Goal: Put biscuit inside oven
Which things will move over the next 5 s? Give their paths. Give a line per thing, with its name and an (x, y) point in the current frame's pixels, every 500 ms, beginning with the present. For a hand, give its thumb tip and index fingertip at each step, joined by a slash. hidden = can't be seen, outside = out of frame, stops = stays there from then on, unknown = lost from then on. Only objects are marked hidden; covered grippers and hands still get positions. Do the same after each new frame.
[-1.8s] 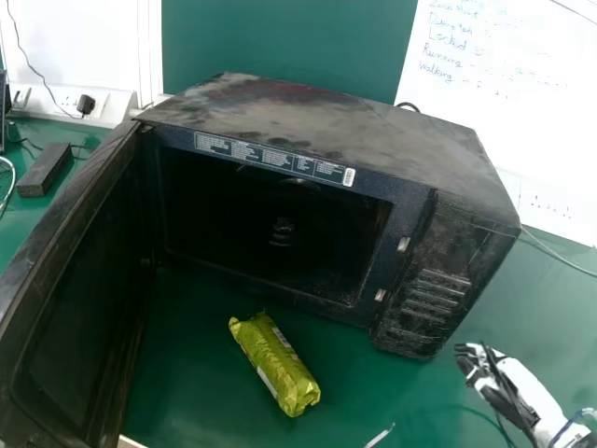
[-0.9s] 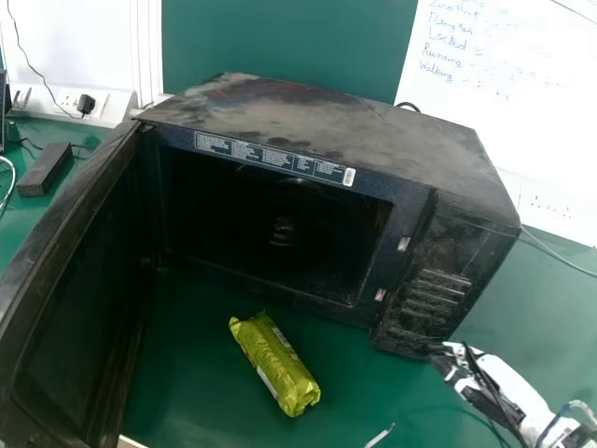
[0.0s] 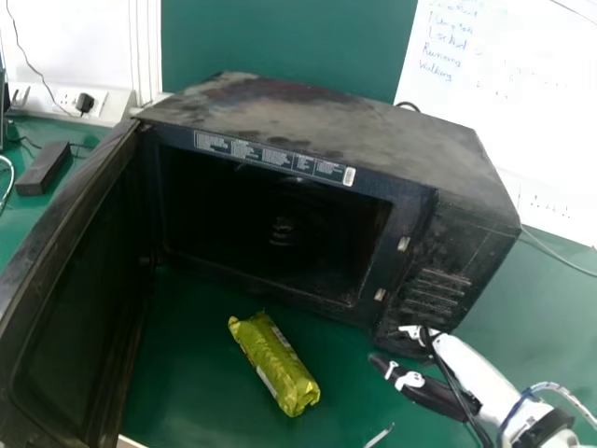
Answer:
green biscuit packet: (274, 364) (274, 364) (274, 364) (274, 364) (274, 364) (274, 364) (274, 364) (273, 364) (269, 364) (264, 363) (259, 361)
right robot hand: (370, 357)/(387, 333) (341, 345)/(369, 307) (306, 353)/(341, 307) (271, 361)/(313, 308) (246, 372)/(295, 313) (249, 385)/(297, 331) (252, 395)/(298, 348) (248, 396)/(292, 349) (245, 391)/(284, 343) (250, 383)/(279, 341) (246, 376)/(276, 340)

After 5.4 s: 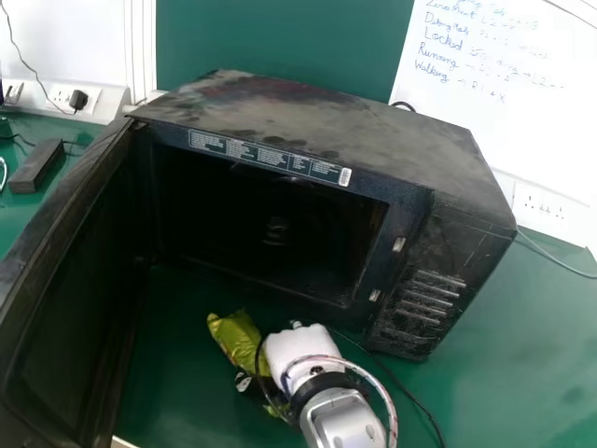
green biscuit packet: (251, 362) (253, 352) (267, 319) (282, 294) (292, 275) (288, 261) (280, 248) (282, 237) (284, 226) stops
right robot hand: (237, 375)/(268, 342) (237, 364)/(269, 332) (253, 327)/(288, 300) (267, 299)/(305, 278) (275, 279)/(315, 263) (271, 265)/(310, 250) (263, 252)/(301, 239) (267, 241)/(303, 230) (270, 229)/(304, 220) (272, 225)/(305, 215) (274, 224)/(306, 213)

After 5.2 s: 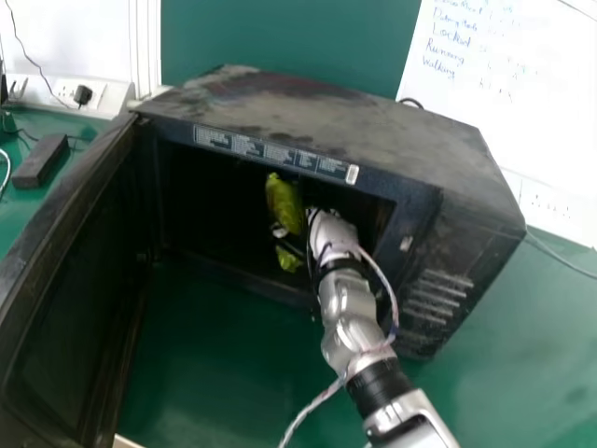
green biscuit packet: (286, 222) (276, 226) (266, 230) stops
right robot hand: (274, 224)/(306, 212) (266, 233)/(304, 217) (257, 243)/(302, 223) (245, 264)/(293, 237) (244, 292)/(292, 257) (289, 309)/(323, 276) (362, 319)/(369, 292) (441, 337)/(415, 308) (491, 349)/(471, 326) (523, 340)/(505, 323) (554, 316)/(529, 315)

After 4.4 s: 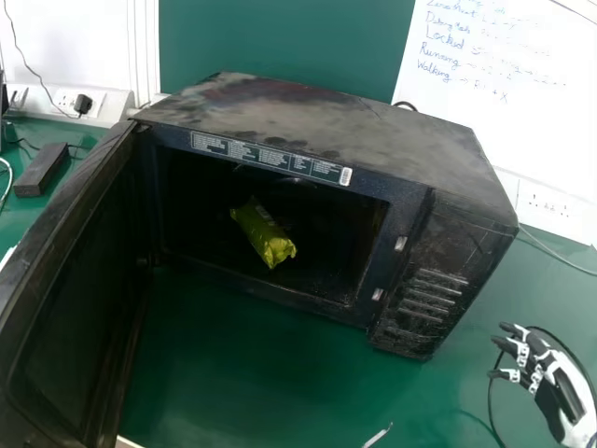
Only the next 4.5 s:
black microwave oven door: (76, 297) (76, 297) (76, 297) (76, 297) (78, 298) (138, 285) (236, 262) (265, 245) (272, 235) (272, 234)
right robot hand: (516, 345)/(499, 325) (552, 318)/(527, 316) (563, 308)/(538, 310) (556, 314)/(536, 317) (555, 312)/(536, 316) (554, 310)/(535, 315) (555, 309)/(535, 314) (553, 309)/(534, 314) (554, 308)/(535, 311) (556, 306)/(538, 308)
left robot hand: outside outside outside outside outside outside (101, 279)/(162, 245) (128, 289)/(187, 253) (156, 293)/(211, 257) (166, 288)/(220, 255)

